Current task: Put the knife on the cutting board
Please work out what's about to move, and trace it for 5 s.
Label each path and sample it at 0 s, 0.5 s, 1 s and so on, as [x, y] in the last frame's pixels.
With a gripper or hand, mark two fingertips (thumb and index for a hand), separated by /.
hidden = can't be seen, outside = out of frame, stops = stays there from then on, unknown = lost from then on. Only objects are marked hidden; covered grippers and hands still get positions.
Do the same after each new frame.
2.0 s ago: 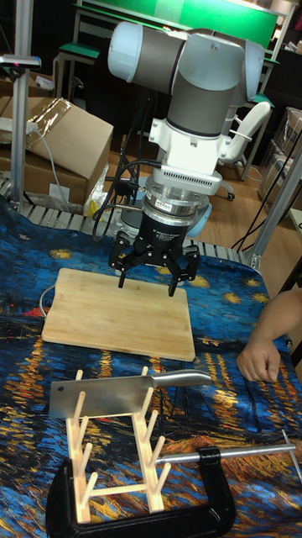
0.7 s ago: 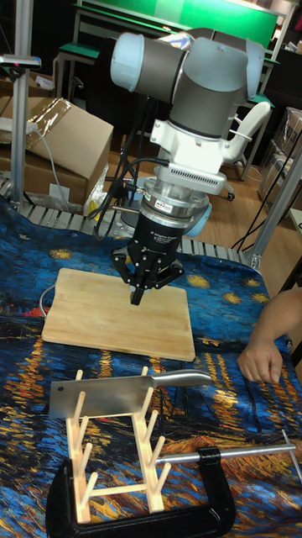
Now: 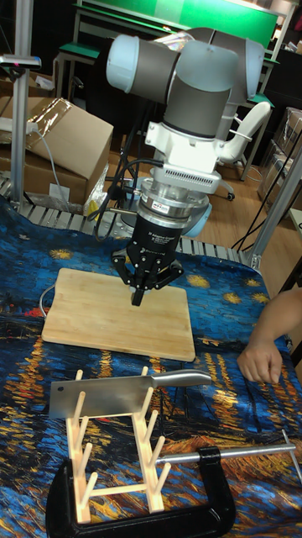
wooden cutting board: [120, 314] [120, 314] [120, 314] [120, 314] [120, 314] [120, 314] [110, 321] [101, 327] [98, 326] [93, 326] [83, 329]
black two-finger gripper: [134, 304]/[138, 305] [132, 305]/[136, 306] [133, 305]/[137, 306] [136, 312]/[142, 312] [131, 327]/[144, 323] [122, 340]/[140, 332] [120, 339]/[136, 325] [118, 339]/[132, 318] [117, 345]/[130, 322] [117, 364]/[126, 339] [116, 379]/[123, 353]
human hand: [273, 377]/[275, 382] [273, 377]/[275, 382] [273, 377]/[275, 382] [273, 377]/[275, 382] [260, 366]/[256, 369] [189, 310]/[174, 284] [186, 323]/[173, 302] [184, 336]/[172, 319] [181, 331]/[171, 315] [176, 326]/[168, 313] [179, 341]/[168, 333]

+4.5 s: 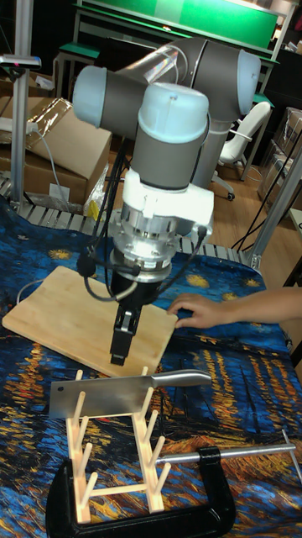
steel cleaver knife: [118, 392] [118, 392] [118, 392] [118, 392] [118, 392] [118, 392] [118, 392] [119, 394] [121, 392] [126, 374] [128, 354]
wooden cutting board: [93, 326] [83, 329] [79, 331] stops
black two-finger gripper: [117, 364]/[126, 339] [116, 379]/[123, 353] [115, 390]/[121, 364] [114, 395]/[120, 371] [113, 396]/[119, 373] [113, 396]/[118, 377] [112, 395]/[116, 382] [112, 395]/[114, 388] [113, 392]/[114, 389] [117, 374]/[118, 371] [118, 352]/[119, 349]
human hand: [176, 326]/[168, 313] [179, 341]/[168, 333] [221, 364]/[213, 364] [261, 380]/[258, 388] stops

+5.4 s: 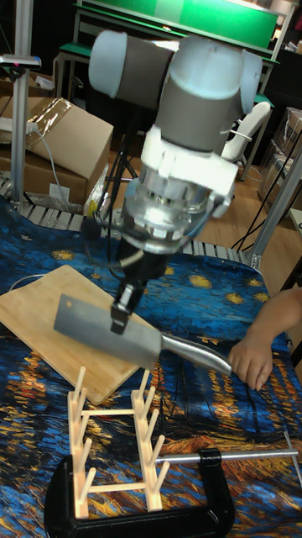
steel cleaver knife: [126, 337] [111, 329] [100, 324] [97, 326] [77, 311] [54, 320] [53, 319] [46, 316] [46, 318] [44, 322] [44, 324]
black two-finger gripper: [117, 333]/[118, 330] [100, 314]/[103, 312] [90, 302]/[94, 300] [90, 298]/[94, 297] [72, 286]/[76, 286] [61, 294]/[66, 294] [49, 300]/[54, 300] [46, 294]/[50, 294] [49, 296]/[53, 296] [48, 299]/[52, 300] [49, 301]/[53, 302]

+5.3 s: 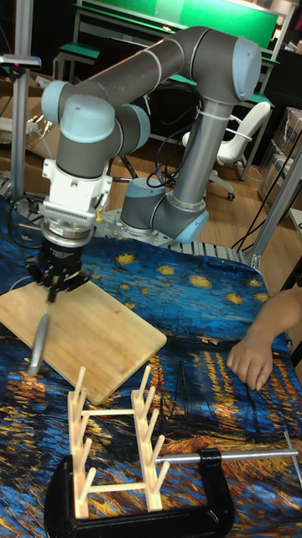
steel cleaver knife: [44, 325] [59, 317] [65, 313] [68, 313] [70, 315] [72, 316] [72, 317] stops
black two-finger gripper: [49, 302]/[53, 303] [50, 296]/[66, 298] [45, 294]/[72, 296] [45, 299]/[75, 301] [47, 306]/[77, 307] [52, 307]/[81, 308] [56, 308]/[84, 308] [59, 309]/[86, 309] [61, 310]/[88, 312] [63, 303]/[88, 308] [69, 295]/[88, 300]

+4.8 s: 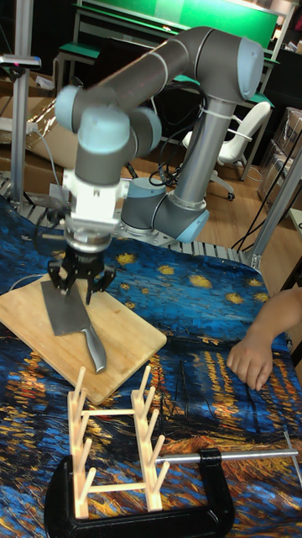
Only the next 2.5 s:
black two-finger gripper: [64, 298]/[88, 303] [77, 292]/[89, 295] [88, 285]/[93, 286] [99, 276]/[106, 277] [125, 266]/[131, 267] [121, 264]/[125, 265]

